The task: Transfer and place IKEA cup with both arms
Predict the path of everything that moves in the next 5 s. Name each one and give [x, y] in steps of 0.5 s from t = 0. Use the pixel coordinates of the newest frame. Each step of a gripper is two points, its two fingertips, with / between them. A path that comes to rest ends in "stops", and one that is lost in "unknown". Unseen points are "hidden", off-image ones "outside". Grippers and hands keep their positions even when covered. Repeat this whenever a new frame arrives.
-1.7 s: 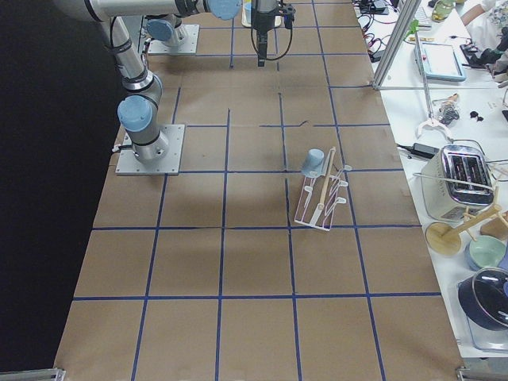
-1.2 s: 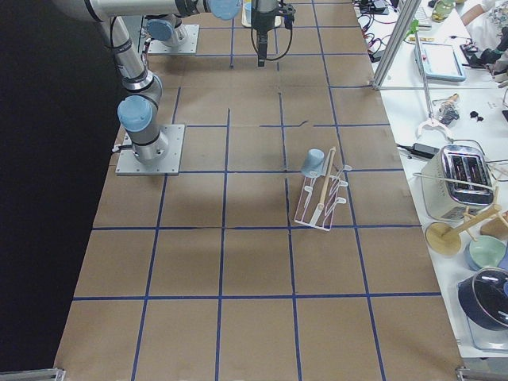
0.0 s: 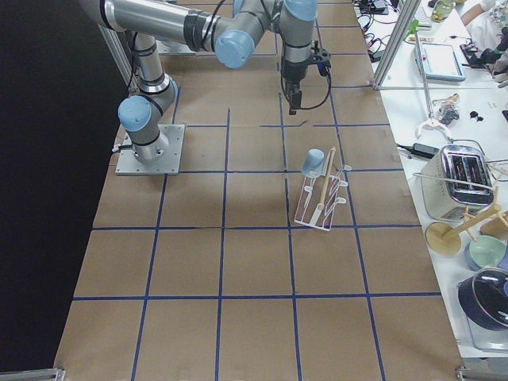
light blue cup: [313, 163] [313, 163] [313, 163] [313, 163] [313, 163] [314, 162] [315, 161] [314, 148] [309, 118] [304, 88] [293, 48]
robot's right gripper: [288, 94]/[292, 113] [312, 120]/[319, 141] [313, 136]/[319, 156] [308, 147]/[313, 166] [309, 150]/[314, 168] [313, 154]/[318, 169] [314, 154]/[318, 168] [320, 145]/[325, 159] [321, 118]/[326, 132] [306, 74]/[309, 92] [295, 25]/[291, 45]

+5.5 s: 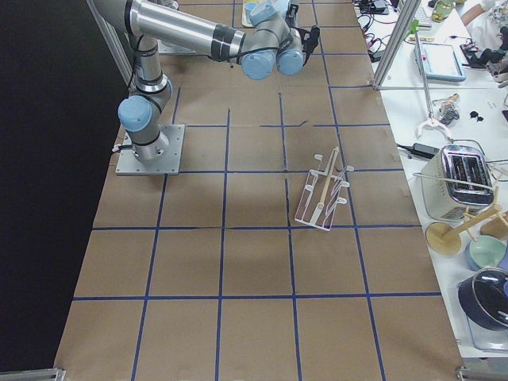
robot's left gripper: outside outside outside outside outside outside outside outside [268, 8]/[268, 8] stops
robot's right gripper: [290, 5]/[285, 23] outside/[279, 14] outside/[279, 11] outside/[279, 11] outside/[279, 11] outside/[279, 10] outside/[279, 14] outside/[284, 19] [296, 31]/[291, 55] [295, 47]/[290, 68] [291, 45]/[288, 61]

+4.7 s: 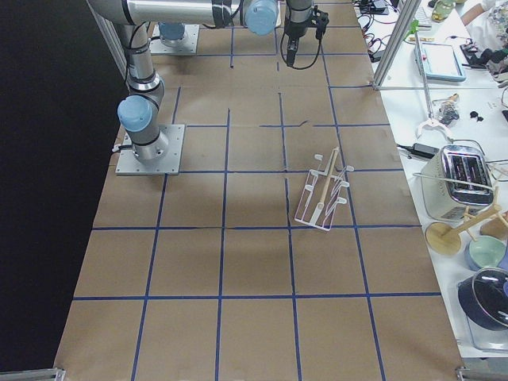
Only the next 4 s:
robot's left gripper: [271, 4]/[271, 5] [271, 7]/[271, 8] [269, 10]/[269, 10] [269, 12]/[269, 12] [270, 11]/[270, 14] outside/[273, 7] outside outside outside

